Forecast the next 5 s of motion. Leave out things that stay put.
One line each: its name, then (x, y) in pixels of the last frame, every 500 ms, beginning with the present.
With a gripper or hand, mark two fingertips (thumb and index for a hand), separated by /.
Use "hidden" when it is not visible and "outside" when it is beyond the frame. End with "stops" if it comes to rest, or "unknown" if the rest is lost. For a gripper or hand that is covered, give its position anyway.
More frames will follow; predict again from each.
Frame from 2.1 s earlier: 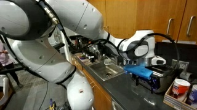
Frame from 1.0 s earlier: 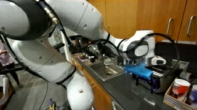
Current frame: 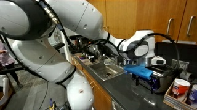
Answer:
human hand: outside outside outside outside outside (4, 52)/(7, 52) (6, 54)/(10, 54) (6, 58)/(11, 58) (4, 62)/(8, 62) (5, 62)/(9, 63) (5, 63)/(9, 63)
gripper: (152, 93)/(138, 86) (152, 93)/(138, 86) (152, 93)/(138, 86) (152, 93)/(138, 86) (152, 93)/(138, 86) (152, 93)/(138, 86) (153, 93)/(139, 85) (159, 90)/(146, 82) (169, 96)/(155, 87) (178, 103)/(163, 92) (167, 99)/(155, 89)

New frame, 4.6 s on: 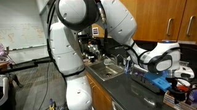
human hand: (5, 62)/(9, 63) (5, 63)/(10, 63) (6, 60)/(10, 60) (7, 57)/(11, 57) (8, 59)/(13, 59) (11, 61)/(16, 60) (15, 63)/(19, 63) (17, 64)/(21, 64) (17, 65)/(21, 65) (17, 64)/(22, 65) (18, 64)/(23, 64)
gripper: (176, 103)/(162, 92) (167, 99)/(154, 89) (167, 98)/(155, 88) (168, 91)/(155, 82) (172, 86)/(159, 79) (176, 85)/(162, 78) (181, 82)/(166, 76) (184, 84)/(169, 78) (187, 84)/(172, 78) (189, 88)/(173, 82) (188, 86)/(172, 80)

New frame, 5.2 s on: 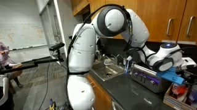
human hand: (18, 64)/(23, 64) (16, 67)/(20, 69) (15, 67)/(20, 67) (15, 66)/(20, 66) (12, 63)/(17, 63) (7, 57)/(12, 57) (7, 56)/(11, 56) (8, 58)/(12, 57) (9, 60)/(14, 59) (9, 62)/(13, 61) (7, 64)/(11, 63)
gripper: (187, 86)/(172, 80) (187, 88)/(172, 82) (186, 91)/(171, 84) (185, 91)/(171, 85) (184, 90)/(173, 86) (187, 90)/(171, 83) (181, 82)/(165, 76) (176, 76)/(161, 71) (173, 77)/(159, 71) (177, 76)/(162, 71) (181, 82)/(166, 76)

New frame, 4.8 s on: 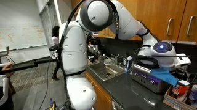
human hand: (8, 64)/(13, 63) (5, 64)/(9, 64) (2, 64)/(5, 64) (1, 65)/(4, 66) outside outside outside outside (5, 75)/(9, 78) (7, 75)/(11, 77) (8, 75)/(12, 77)
gripper: (180, 79)/(165, 73) (182, 85)/(167, 78) (183, 90)/(168, 82) (183, 91)/(170, 82) (185, 89)/(171, 80) (181, 92)/(166, 83) (178, 92)/(164, 84) (176, 91)/(162, 83) (179, 90)/(164, 83) (188, 91)/(172, 84) (187, 91)/(172, 83)

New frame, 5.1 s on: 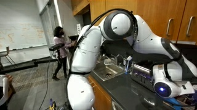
red and white sugar canister: hidden hidden hidden hidden hidden hidden (173, 89) (165, 88) (156, 87) (147, 85) (135, 82)
human hand: (9, 75)/(13, 77) (8, 76)/(13, 80) (8, 77)/(13, 80) (7, 76)/(12, 78) (2, 67)/(5, 68) (1, 62)/(4, 64) (1, 59)/(2, 60) outside outside outside (1, 47)/(6, 50)
gripper: (186, 91)/(171, 83) (188, 91)/(173, 83) (188, 92)/(173, 84) (188, 91)/(175, 84) (188, 91)/(176, 84) (190, 84)/(177, 77) (187, 82)/(174, 75) (181, 84)/(168, 77) (162, 85)/(152, 79) (153, 80)/(143, 75) (140, 77)/(131, 73)

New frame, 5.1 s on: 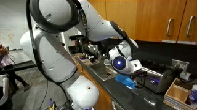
red and white sugar canister: (131, 81) (125, 78) (121, 76) (118, 72) (118, 70) (122, 70) (126, 73) (130, 78) (133, 80) (135, 82) (136, 85)
human hand: (2, 46)/(7, 49) (5, 45)/(10, 49) (11, 46)/(16, 49) (16, 48)/(21, 51) (20, 50)/(25, 53) (21, 55)/(26, 58) (16, 57)/(21, 60) (13, 59)/(18, 62) (11, 60)/(17, 63) (9, 60)/(15, 63) (6, 63)/(12, 66)
gripper: (137, 75)/(128, 72) (128, 72)/(120, 70) (124, 71)/(117, 69) (121, 68)/(114, 66) (122, 67)/(115, 64) (126, 67)/(120, 63) (131, 70)/(125, 67) (135, 75)/(128, 72) (139, 77)/(131, 73) (141, 79)/(133, 74) (142, 81)/(134, 76)

